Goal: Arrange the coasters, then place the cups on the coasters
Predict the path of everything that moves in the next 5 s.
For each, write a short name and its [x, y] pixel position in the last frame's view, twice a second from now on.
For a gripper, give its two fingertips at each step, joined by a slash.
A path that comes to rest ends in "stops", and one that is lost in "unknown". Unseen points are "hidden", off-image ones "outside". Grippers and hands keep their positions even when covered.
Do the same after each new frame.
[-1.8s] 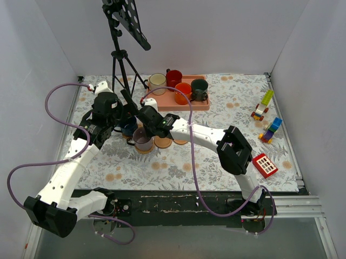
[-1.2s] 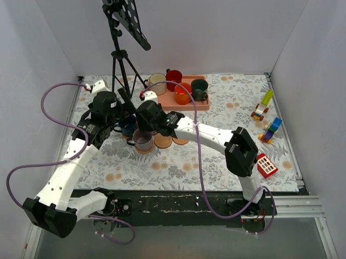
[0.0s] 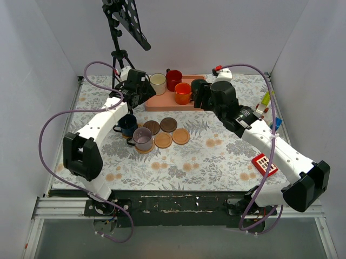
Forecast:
cream mug: [157, 84] [157, 84] [157, 84] [157, 84] [157, 84] [157, 85] [157, 86] [155, 89] [157, 92] [158, 97] [153, 98]
robot's left gripper: [141, 100]/[152, 93] [149, 92]/[155, 82] [151, 91]/[156, 81] [152, 93]/[156, 84] [153, 92]/[155, 86] [154, 93]/[155, 91] [154, 95]/[154, 94] [151, 97]/[151, 97] [153, 99]/[154, 98] [155, 103]/[155, 103] [148, 104]/[148, 103]
robot's right gripper: [195, 96]/[209, 97] [200, 89]/[215, 89] [208, 83]/[224, 80] [211, 82]/[227, 79] [211, 82]/[226, 80] [210, 82]/[226, 80] [210, 82]/[226, 80] [210, 82]/[226, 80] [200, 85]/[216, 82] [174, 90]/[187, 86] [161, 104]/[173, 100]

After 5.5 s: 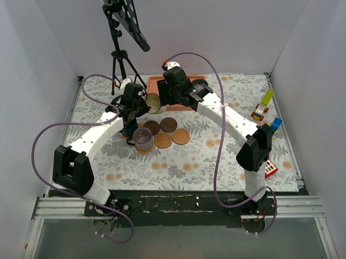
cream mug: [155, 103] [159, 104] [160, 103] [164, 107] [170, 114] [163, 115] [158, 114] [156, 118] [153, 121] stops
robot's left gripper: [148, 108]/[148, 108] [152, 107]/[153, 107] [154, 105]/[154, 105] [145, 101]/[160, 95] [127, 102]/[144, 94] [124, 104]/[140, 96] [121, 105]/[138, 97] stops
robot's right gripper: [160, 100]/[172, 98] [160, 97]/[171, 94] [167, 97]/[168, 97] [169, 99]/[169, 99] [178, 107]/[178, 107] [167, 105]/[167, 105] [162, 107]/[162, 106] [159, 110]/[159, 110] [156, 112]/[156, 112] stops

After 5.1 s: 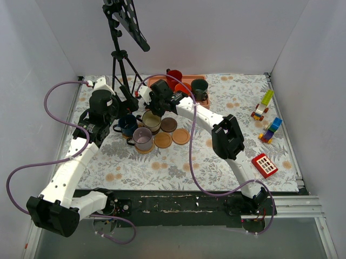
robot's left gripper: [121, 107]/[138, 100] [121, 107]/[138, 100] [121, 107]/[138, 100] [121, 107]/[138, 100] [120, 107]/[137, 100] [120, 107]/[137, 100] [117, 108]/[135, 100] [117, 106]/[135, 98] [128, 94]/[143, 85] [143, 96]/[157, 87] [142, 96]/[156, 87]
robot's right gripper: [154, 112]/[154, 112] [154, 113]/[154, 113] [153, 113]/[153, 112] [153, 113]/[154, 112] [151, 113]/[153, 110] [148, 113]/[153, 106] [146, 105]/[153, 97] [170, 80]/[181, 74] [195, 79]/[204, 76] [208, 82]/[217, 82] [208, 85]/[217, 84]

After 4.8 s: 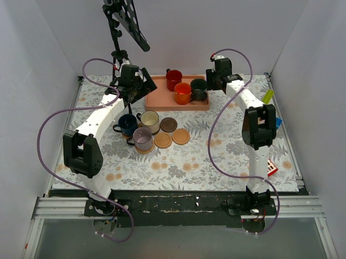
dark green mug: [198, 90] [198, 89] [198, 89] [198, 89] [199, 87] [204, 80] [202, 89] [190, 100] [180, 109] [180, 112] [180, 116]
robot's left gripper: [142, 96]/[157, 87] [141, 98]/[155, 88] [140, 99]/[154, 90] [140, 101]/[154, 92] [140, 100]/[155, 93] [150, 92]/[167, 87] [168, 89]/[183, 84] [166, 106]/[180, 101] [163, 109]/[176, 106] [168, 111]/[173, 111] [168, 111]/[169, 111]
robot's right gripper: [208, 86]/[217, 85] [207, 80]/[214, 79] [201, 83]/[209, 82] [206, 83]/[206, 82] [207, 82]/[207, 82] [216, 69]/[217, 69] [210, 85]/[210, 85] [195, 96]/[195, 96] [188, 102]/[188, 102] [186, 103]/[187, 103] [183, 108]/[185, 107]

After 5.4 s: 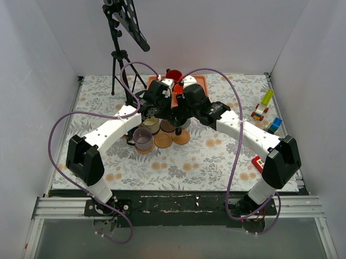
dark green mug: [181, 118] [180, 122] [183, 121] [181, 114] [182, 117] [182, 117] [181, 120] [178, 130] [179, 132] stops
robot's left gripper: [171, 115]/[172, 115] [173, 116]/[173, 116] [164, 108]/[180, 110] [163, 110]/[179, 116] [166, 118]/[179, 125] [174, 122]/[177, 125] [175, 126]/[176, 127] [172, 134]/[173, 135] [170, 137]/[171, 138] stops
robot's right gripper: [179, 110]/[187, 107] [184, 112]/[184, 112] [191, 113]/[191, 113] [191, 106]/[191, 106] [191, 109]/[191, 109] [190, 109]/[190, 109] [186, 112]/[191, 111] [187, 121]/[193, 116] [182, 121]/[187, 116] [177, 125]/[181, 120] [180, 128]/[181, 127]

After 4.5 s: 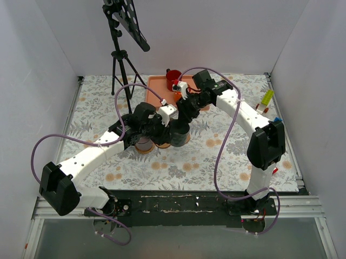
dark green mug: [179, 133] [179, 134] [185, 128] [181, 120] [177, 113] [175, 116] [170, 117] [170, 117] stops
robot's left gripper: [171, 138]/[172, 139] [172, 138]/[173, 139] [160, 121]/[176, 129] [136, 113]/[154, 110] [125, 109]/[142, 103] [123, 110]/[141, 104] [123, 112]/[141, 105] stops
robot's right gripper: [177, 125]/[181, 120] [180, 129]/[181, 127] [187, 123]/[188, 123] [197, 115]/[198, 115] [186, 112]/[187, 112] [184, 116]/[185, 117] [179, 118]/[180, 118] [179, 118]/[180, 119] [179, 120]/[180, 120] [177, 119]/[178, 120] [177, 118]/[178, 119]

